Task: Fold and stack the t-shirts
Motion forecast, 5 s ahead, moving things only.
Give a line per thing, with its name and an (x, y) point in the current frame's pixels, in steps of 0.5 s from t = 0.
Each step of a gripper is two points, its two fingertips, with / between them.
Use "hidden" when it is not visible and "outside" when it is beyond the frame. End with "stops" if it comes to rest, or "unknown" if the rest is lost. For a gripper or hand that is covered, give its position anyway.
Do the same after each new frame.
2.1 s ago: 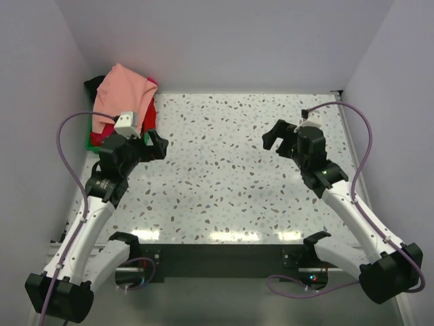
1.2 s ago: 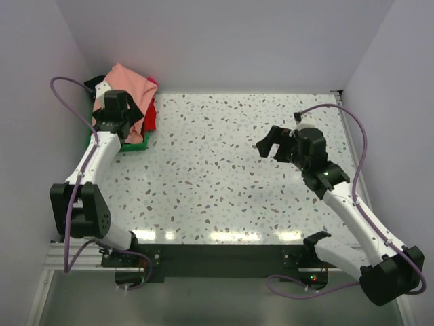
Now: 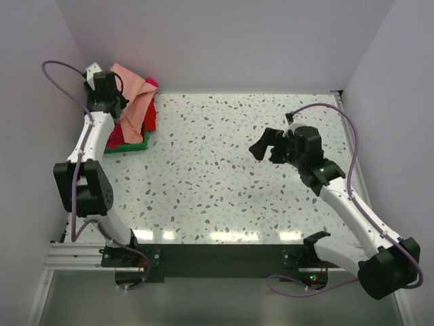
salmon pink t-shirt: (128, 102) (134, 104) (191, 133) (216, 146) (225, 146) (229, 146) (230, 147) (234, 150) (235, 155) stops
robot's left gripper: (118, 102)/(118, 102) (143, 73)/(143, 73) (234, 110)/(234, 110) (271, 125)/(272, 125) (235, 123)/(245, 121) (173, 127)/(184, 122) (166, 139)/(176, 135) (167, 152)/(174, 148) (162, 171)/(172, 165) (156, 180)/(168, 173) (162, 157)/(162, 157)
robot's right gripper: (250, 148)/(270, 150) (249, 141)/(270, 142) (254, 141)/(275, 142) (255, 158)/(275, 161) (241, 170)/(258, 173) (218, 178)/(233, 177) (226, 178)/(228, 178) (268, 155)/(268, 155) (281, 139)/(282, 139) (278, 137)/(278, 137) (284, 135)/(285, 135)

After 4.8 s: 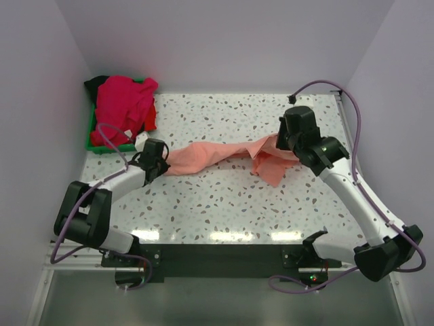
salmon pink t-shirt: (237, 156) (239, 156) (249, 160) (244, 168) (244, 168) (245, 167) (249, 162) stops
robot's left gripper: (163, 166)/(163, 166) (151, 146)/(151, 146) (155, 148)/(167, 141) (156, 161)/(168, 154) (161, 194)/(176, 186) (172, 178)/(172, 178) (162, 155)/(162, 155) (160, 144)/(173, 136) (159, 172)/(170, 166) (166, 175)/(175, 169) (172, 162)/(172, 162)
robot's right gripper: (280, 136)/(281, 136) (300, 136)/(301, 136) (299, 131)/(300, 131) (300, 137)/(301, 137) (298, 138)/(298, 138) (298, 140)/(299, 140) (317, 129)/(317, 129) (292, 125)/(292, 125) stops

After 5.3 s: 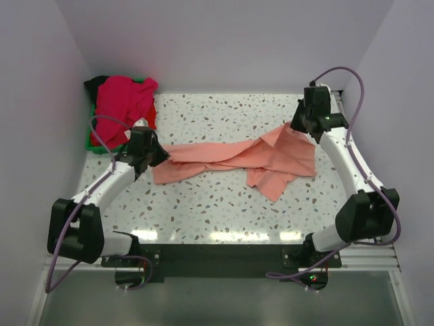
salmon pink t-shirt: (247, 160) (252, 155) (258, 149) (233, 149) (232, 86) (241, 91) (232, 141) stops
robot's left gripper: (167, 155)/(168, 155) (138, 125)/(138, 125) (94, 101)/(95, 101) (143, 70)/(143, 70) (135, 32)/(135, 32) (143, 83)/(143, 83) (150, 171)/(155, 165) (140, 185)/(146, 177) (144, 187)/(149, 180) (147, 184)/(147, 184) (147, 184)/(147, 184)
robot's right gripper: (295, 124)/(296, 124) (325, 114)/(325, 115) (406, 106)/(407, 106) (326, 56)/(326, 57) (318, 15)/(318, 15) (319, 93)/(320, 93) (292, 175)/(310, 185) (295, 180)/(312, 191) (297, 182)/(314, 193) (297, 184)/(309, 193) (299, 185)/(303, 188)

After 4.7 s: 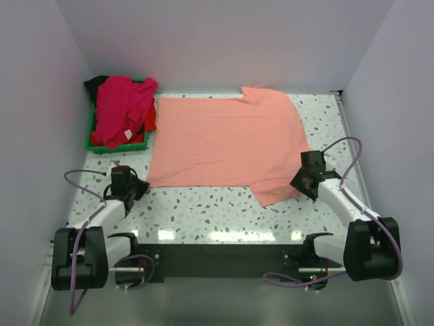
salmon pink t-shirt: (231, 143) (231, 143) (229, 144) (229, 145) (229, 141) (230, 137) (230, 135) stops
robot's left gripper: (147, 184)/(147, 184) (147, 184)/(147, 184) (145, 185)/(145, 185) (142, 189)/(142, 189) (144, 175)/(144, 175) (145, 149)/(145, 149) (148, 142)/(148, 142) (151, 144)/(151, 144) (151, 144)/(151, 144) (149, 136)/(149, 136) (149, 138)/(151, 136)
robot's right gripper: (296, 185)/(308, 193) (300, 185)/(301, 186) (303, 180)/(303, 180) (305, 184)/(305, 184) (297, 168)/(297, 168) (292, 136)/(292, 136) (288, 124)/(288, 124) (299, 122)/(300, 122) (301, 122)/(301, 122) (297, 123)/(297, 123) (292, 116)/(294, 118)

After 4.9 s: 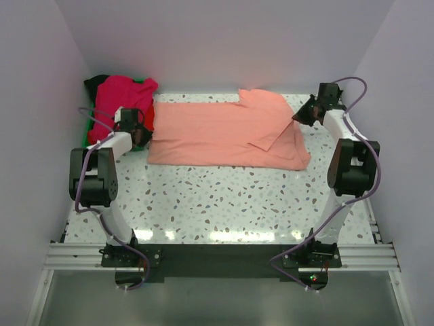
salmon pink t-shirt: (231, 132) (231, 132) (231, 132) (231, 132) (231, 132) (231, 137) (231, 154) (231, 164) stops
robot's left gripper: (150, 138)/(150, 137) (147, 142)/(156, 133) (148, 169)/(155, 162) (149, 168)/(157, 159) (150, 164)/(153, 159) (149, 163)/(149, 163) (143, 183)/(143, 183) (139, 190)/(147, 180) (151, 179)/(160, 172) (155, 179)/(164, 172) (155, 179)/(164, 173)
robot's right gripper: (294, 117)/(294, 118) (293, 121)/(304, 131) (296, 159)/(306, 167) (296, 162)/(305, 170) (297, 165)/(302, 170) (308, 161)/(308, 161) (315, 184)/(316, 184) (307, 172)/(324, 189) (274, 187)/(289, 194) (264, 188)/(275, 192) (265, 190)/(268, 191)

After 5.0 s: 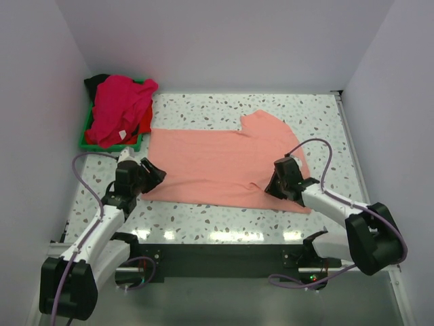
robot's left gripper: (155, 179)/(164, 173) (155, 179)/(165, 173) (155, 179)/(166, 172) (153, 126)/(164, 119) (153, 132)/(161, 127) (152, 131)/(160, 126) (156, 128)/(156, 128) (157, 128)/(157, 128) (158, 128)/(158, 128) (159, 128)/(159, 128) (158, 124)/(158, 124)
robot's right gripper: (265, 190)/(268, 191) (261, 177)/(261, 177) (251, 162)/(259, 164) (268, 120)/(278, 125) (265, 121)/(274, 125) (271, 118)/(280, 122) (280, 119)/(289, 123) (283, 122)/(292, 126) (286, 127)/(287, 128) (294, 123)/(294, 124) (296, 118)/(296, 118)

